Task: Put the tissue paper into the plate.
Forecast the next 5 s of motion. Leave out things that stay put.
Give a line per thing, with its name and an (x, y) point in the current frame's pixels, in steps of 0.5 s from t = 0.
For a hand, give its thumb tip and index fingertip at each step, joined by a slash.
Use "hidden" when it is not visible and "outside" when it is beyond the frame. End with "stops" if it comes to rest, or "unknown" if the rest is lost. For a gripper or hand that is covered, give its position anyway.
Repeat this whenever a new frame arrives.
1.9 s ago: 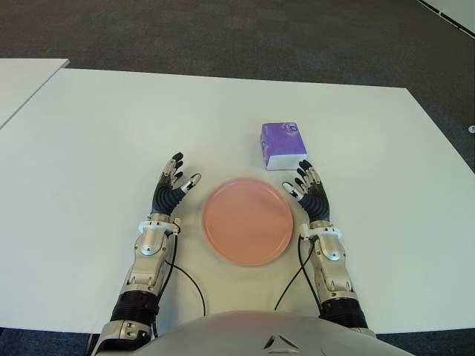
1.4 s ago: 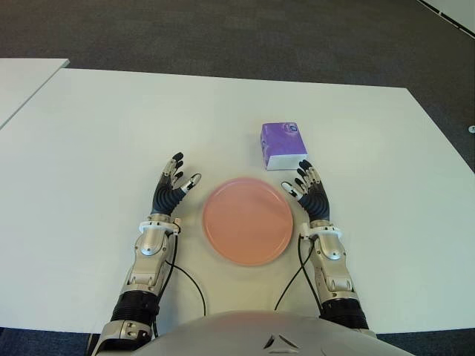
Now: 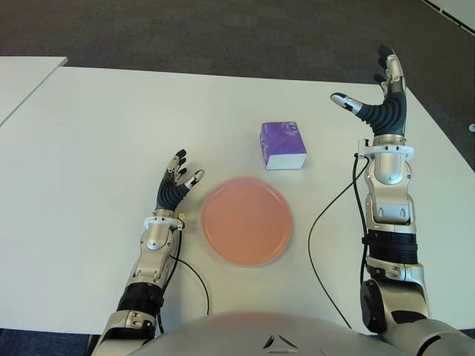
right robot hand: (332, 96)/(384, 47) (314, 73)/(355, 10) (270, 93)/(285, 47) (260, 133)/(260, 94) (269, 152)/(263, 116) (272, 155)/(266, 120) (275, 157)/(269, 122) (278, 160)/(271, 124) (278, 161)/(271, 125) (278, 159)/(273, 125) (280, 162)/(275, 127)

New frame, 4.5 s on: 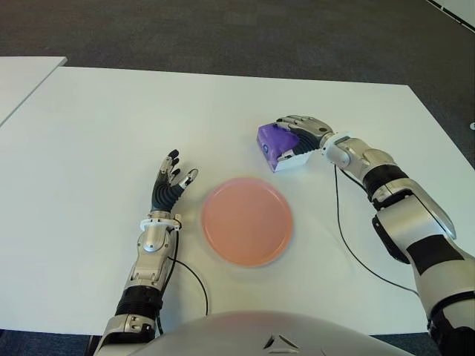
purple tissue pack: (284, 146) (284, 148) (285, 150) (284, 151) (284, 152) (284, 153) (284, 153) (283, 153) (281, 154) stops
right robot hand: (278, 159)/(273, 125) (280, 162)/(275, 127) (281, 164)/(275, 129) (281, 166)/(274, 131) (281, 169)/(274, 133) (281, 170)/(273, 134) (281, 170)/(273, 135) (281, 171)/(272, 136) (278, 176)/(268, 138) (279, 182)/(266, 143) (278, 180)/(264, 142)

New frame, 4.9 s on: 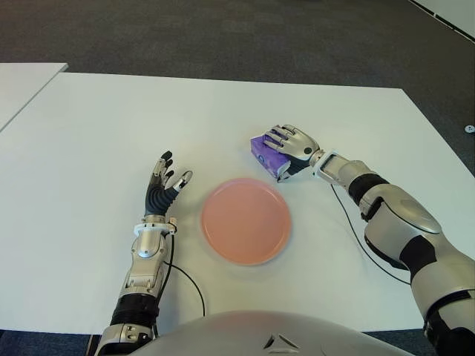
purple tissue pack: (280, 156) (280, 156) (280, 155) (280, 155) (280, 154) (280, 154) (281, 155) (281, 155) (281, 155) (275, 156) (267, 145)
left robot hand: (191, 172)/(170, 153) (189, 174)/(168, 154) (189, 174)/(168, 154) (189, 174)/(168, 154) (189, 174)/(168, 154) (187, 172)/(166, 152) (185, 171)/(163, 151) (184, 171)/(162, 151) stops
right robot hand: (278, 180)/(264, 142) (278, 180)/(264, 142) (277, 179)/(266, 141) (275, 178)/(267, 140) (273, 177)/(269, 139) (268, 175)/(270, 139) (266, 174)/(271, 139) (265, 174)/(272, 139) (265, 174)/(273, 140) (261, 174)/(271, 140) (255, 166)/(269, 129)

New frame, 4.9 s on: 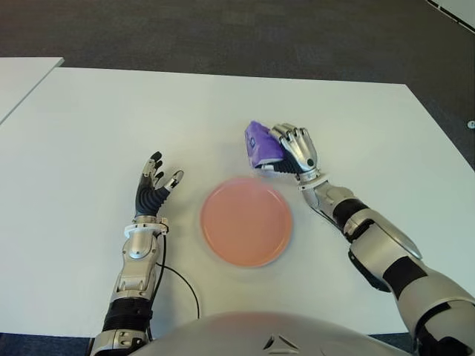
purple tissue pack: (269, 147) (262, 137) (255, 127) (249, 116) (242, 164) (240, 188) (242, 195) (243, 195) (243, 197) (243, 203) (243, 209)
right robot hand: (256, 167)/(269, 131) (252, 164)/(268, 122) (248, 161)/(266, 112) (244, 159)/(264, 102) (240, 194)/(244, 146) (241, 212)/(235, 169) (244, 218)/(235, 177) (245, 217)/(236, 177) (246, 218)/(237, 177) (248, 225)/(236, 183) (249, 232)/(235, 189)

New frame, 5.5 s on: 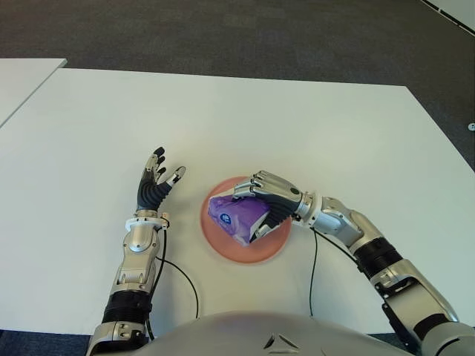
purple tissue pack: (243, 215) (248, 217) (253, 218) stops
right robot hand: (251, 240)/(233, 196) (250, 242)/(226, 193) (251, 244)/(222, 191) (256, 232)/(231, 175) (274, 181)/(259, 116) (298, 155)/(296, 93) (316, 148)/(330, 96) (327, 143)/(352, 99) (327, 143)/(353, 101) (311, 155)/(333, 126) (293, 168)/(313, 146)

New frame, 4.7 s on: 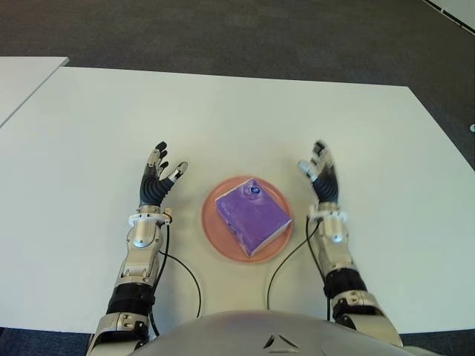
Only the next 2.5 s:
right robot hand: (300, 163)/(320, 142) (288, 171)/(309, 149) (289, 174)/(309, 151) (289, 177)/(309, 153) stops

